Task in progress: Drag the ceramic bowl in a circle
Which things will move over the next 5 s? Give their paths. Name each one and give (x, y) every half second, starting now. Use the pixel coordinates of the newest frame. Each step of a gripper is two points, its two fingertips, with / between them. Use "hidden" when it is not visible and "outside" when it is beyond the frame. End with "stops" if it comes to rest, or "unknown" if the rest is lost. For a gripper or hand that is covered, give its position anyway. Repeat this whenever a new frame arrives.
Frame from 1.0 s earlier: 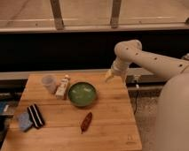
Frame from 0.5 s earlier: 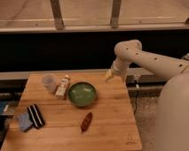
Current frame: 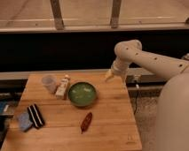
green ceramic bowl: (82, 94) (82, 94) (82, 94) (82, 94) (82, 94) (82, 94) (82, 94) (82, 95) (87, 96) (96, 90) (101, 82)
robot's right gripper: (106, 81)/(121, 81) (106, 81)/(121, 81) (106, 81)/(121, 81) (103, 83)/(119, 84) (91, 90)/(105, 90) (85, 95)/(99, 93) (85, 97)/(98, 95) (90, 97)/(95, 96) (97, 95)/(98, 95) (110, 87)/(111, 87) (113, 77)/(114, 77)

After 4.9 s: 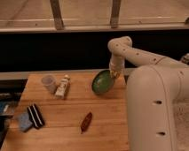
green ceramic bowl: (103, 82) (93, 83) (82, 92) (86, 90) (90, 89) (94, 87) (89, 95) (84, 103) (79, 110) (84, 103) (85, 95)
robot's right gripper: (114, 78)/(115, 78) (105, 80)/(106, 80) (95, 87)/(96, 87) (95, 96)/(96, 96) (104, 92)/(105, 92) (105, 84)/(107, 84) (97, 86)/(98, 86) (88, 99)/(89, 99) (91, 103)/(92, 102) (102, 92)/(103, 92) (98, 87)/(104, 85)

